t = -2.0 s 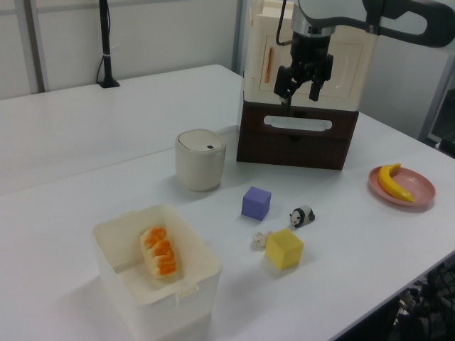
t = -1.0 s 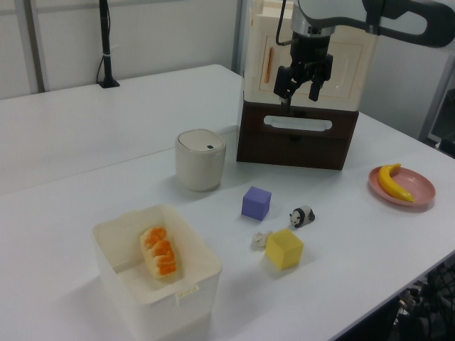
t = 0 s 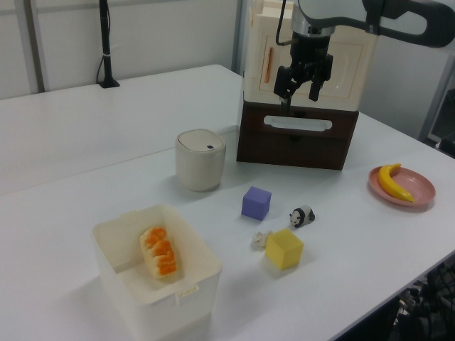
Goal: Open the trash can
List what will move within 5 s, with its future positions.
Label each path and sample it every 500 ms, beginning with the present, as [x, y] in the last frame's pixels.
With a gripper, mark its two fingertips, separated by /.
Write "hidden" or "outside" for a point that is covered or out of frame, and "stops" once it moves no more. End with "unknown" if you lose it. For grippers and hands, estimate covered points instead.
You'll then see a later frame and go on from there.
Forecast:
gripper: [312, 100]/[286, 111] [312, 100]/[286, 111] [306, 103]/[280, 114] [294, 120]/[270, 134] [288, 129]/[265, 143] [285, 124]/[262, 139] [282, 128]/[265, 139] [273, 134]/[272, 134] [249, 123]/[249, 123] [229, 134]/[228, 134] [223, 134]/[223, 134]

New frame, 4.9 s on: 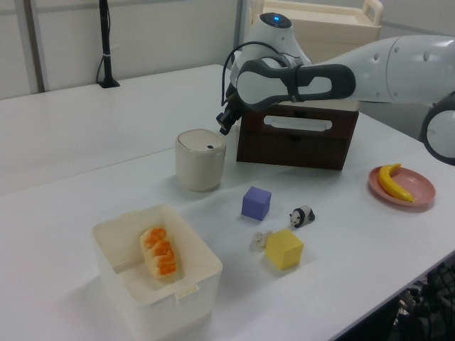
beige trash can lid: [200, 140] [200, 140] [200, 140] [200, 140] [200, 140] [200, 141] [200, 132] [195, 121] stops
gripper: [224, 132]/[224, 133] [214, 137]/[214, 138] [214, 137]/[214, 137] [212, 141]/[211, 141] [211, 145]/[211, 145] [211, 145]/[211, 145] [207, 132]/[207, 132] [205, 102]/[205, 102] [244, 87]/[243, 87] [283, 104]/[283, 104] [293, 110]/[293, 110]

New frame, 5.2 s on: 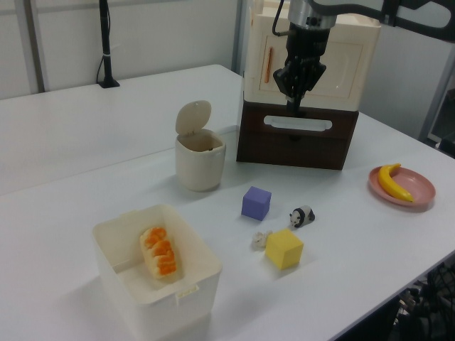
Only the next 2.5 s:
gripper: [293, 110]/[291, 111] [305, 105]/[284, 112] [309, 102]/[280, 111] [308, 106]/[279, 114] [308, 105]/[281, 115] [316, 103]/[288, 112]

